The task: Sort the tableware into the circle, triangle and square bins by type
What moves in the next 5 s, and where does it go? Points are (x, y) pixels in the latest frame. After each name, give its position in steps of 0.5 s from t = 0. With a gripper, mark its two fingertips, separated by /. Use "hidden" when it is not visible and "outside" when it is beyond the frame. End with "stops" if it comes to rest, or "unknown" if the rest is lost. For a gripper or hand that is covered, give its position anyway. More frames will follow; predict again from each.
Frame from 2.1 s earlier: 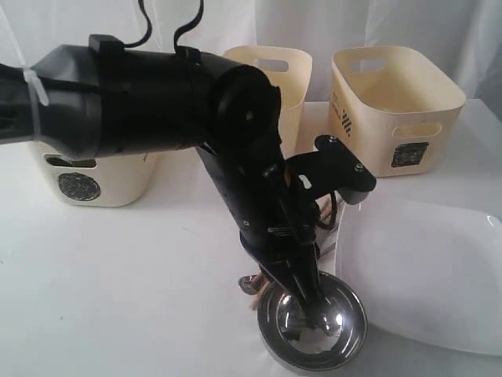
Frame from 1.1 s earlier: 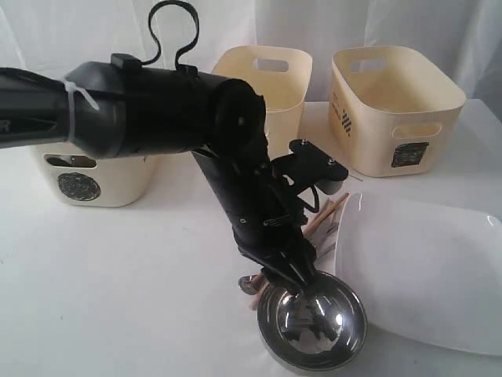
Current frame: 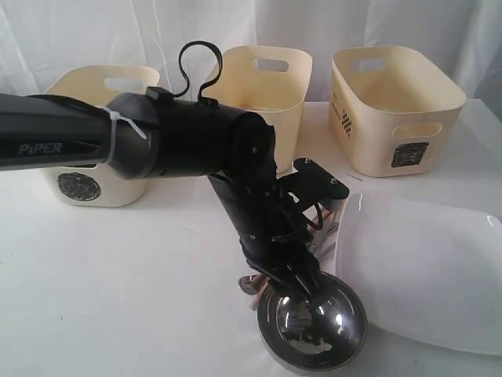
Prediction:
steel bowl: (312, 322) (312, 322) (312, 322) (309, 327) (287, 264) (186, 103) (98, 37) (106, 65) (113, 89) (119, 95) (123, 99)
robot's left gripper: (286, 268)/(317, 298) (285, 272)/(316, 303) (286, 276)/(315, 305) (292, 286)/(299, 294) (282, 230)/(289, 237) (140, 48)/(148, 51) (70, 32)/(78, 32) (87, 76)/(94, 77) (75, 68)/(98, 71) (84, 50)/(110, 54) (204, 88)/(227, 98)

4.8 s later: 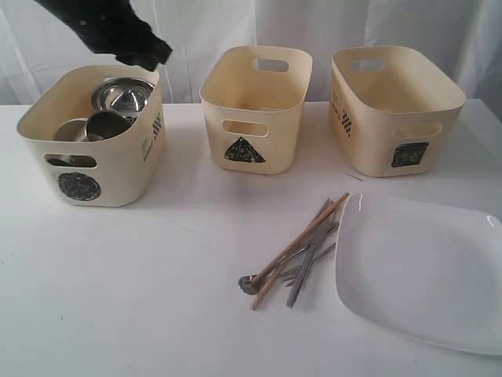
wooden chopstick: (300, 238) (300, 238) (300, 238) (300, 238) (300, 238) (300, 238) (298, 236) (295, 234) (290, 220) (297, 195) (289, 196)
wooden chopstick: (291, 254) (291, 254) (291, 254) (291, 254) (291, 254) (291, 254) (288, 252) (283, 250) (277, 231) (283, 205) (274, 206)
long metal spoon: (285, 258) (285, 258) (285, 258) (285, 258) (285, 258) (285, 258) (284, 257) (280, 254) (276, 237) (282, 218) (276, 223)
metal table knife: (311, 254) (311, 254) (311, 254) (311, 254) (311, 254) (311, 254) (310, 254) (310, 255) (318, 258) (331, 264) (335, 269)
robot's left gripper: (149, 60)/(174, 68) (239, 146)/(260, 157) (261, 196)/(282, 209) (297, 217)/(318, 231) (300, 224)/(320, 239) (300, 224)/(320, 238) (296, 228)/(315, 243) (300, 234)/(309, 241) (304, 219)/(310, 224) (306, 195)/(313, 200) (297, 196)/(303, 202)

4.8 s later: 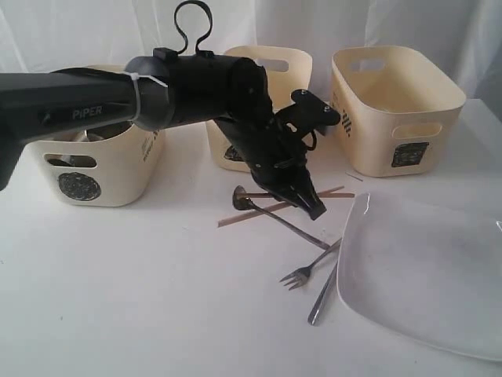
wooden chopstick: (296, 196) (279, 193) (275, 165) (294, 83) (280, 37) (286, 39) (279, 39) (286, 40) (291, 41) (299, 52) (300, 64)
wooden chopstick: (281, 206) (264, 203) (262, 175) (284, 97) (273, 50) (281, 48) (275, 48) (280, 50) (284, 50) (292, 60) (293, 72)
long metal spoon: (280, 219) (272, 240) (271, 287) stops
robot's left gripper: (303, 195)/(309, 200) (286, 194)/(292, 200) (281, 168)/(288, 174) (313, 78)/(320, 83) (288, 31)/(295, 35) (304, 32)/(311, 37) (289, 31)/(295, 36) (291, 40)/(298, 44) (294, 44)/(301, 49) (303, 59)/(309, 64) (304, 58)/(311, 63)

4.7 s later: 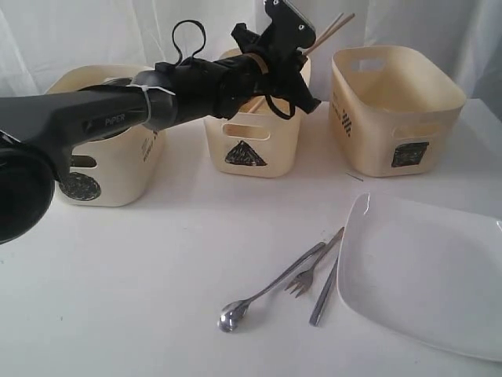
wooden chopstick: (303, 57) (298, 70) (292, 83) (261, 109) (257, 119) (257, 119) hidden (257, 119) hidden (257, 119) (257, 119)
wooden chopstick: (295, 64) (292, 77) (288, 89) (268, 112) (264, 118) (264, 118) hidden (264, 118) stops
robot's left gripper: (305, 57)/(311, 62) (298, 59)/(304, 63) (297, 59)/(304, 64) (288, 63)/(311, 75) (289, 59)/(310, 70) (324, 106)/(344, 118) (284, 149)/(304, 161) (261, 233)/(281, 246) (276, 243)/(297, 258) (273, 281)/(294, 300) (273, 260)/(295, 283)

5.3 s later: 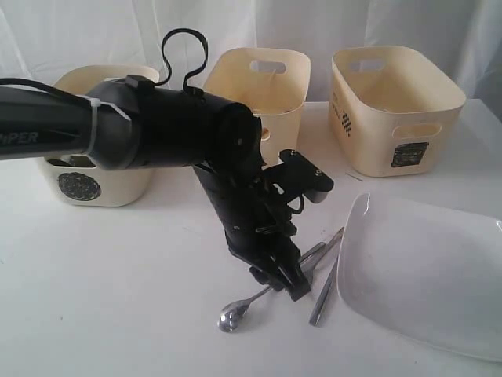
long metal spoon: (271, 287) (271, 287) (271, 287) (271, 287) (271, 287) (269, 286) (266, 287) (263, 259) (264, 183) (302, 82) (324, 57)
robot's left gripper: (270, 258)/(297, 285) (257, 283)/(284, 309) (260, 271)/(287, 297) (258, 258)/(284, 282) (253, 268)/(283, 298) (256, 278)/(276, 297) (257, 295)/(263, 301) (255, 265)/(261, 271) (247, 174)/(253, 179) (290, 98)/(297, 103) (320, 69)/(326, 75)

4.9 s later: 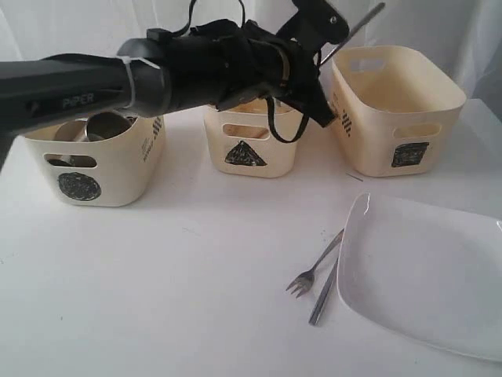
long metal spoon: (326, 58) (315, 51) (303, 44) (299, 48) (293, 53) (287, 52) hidden hidden hidden hidden hidden
robot's left gripper: (318, 72)/(324, 77) (309, 61)/(314, 66) (295, 55)/(301, 60) (291, 58)/(296, 62) (283, 69)/(289, 73) (282, 69)/(288, 73) (278, 67)/(297, 75) (287, 76)/(308, 85) (322, 89)/(336, 97) (349, 162)/(355, 166) (343, 191)/(350, 195)

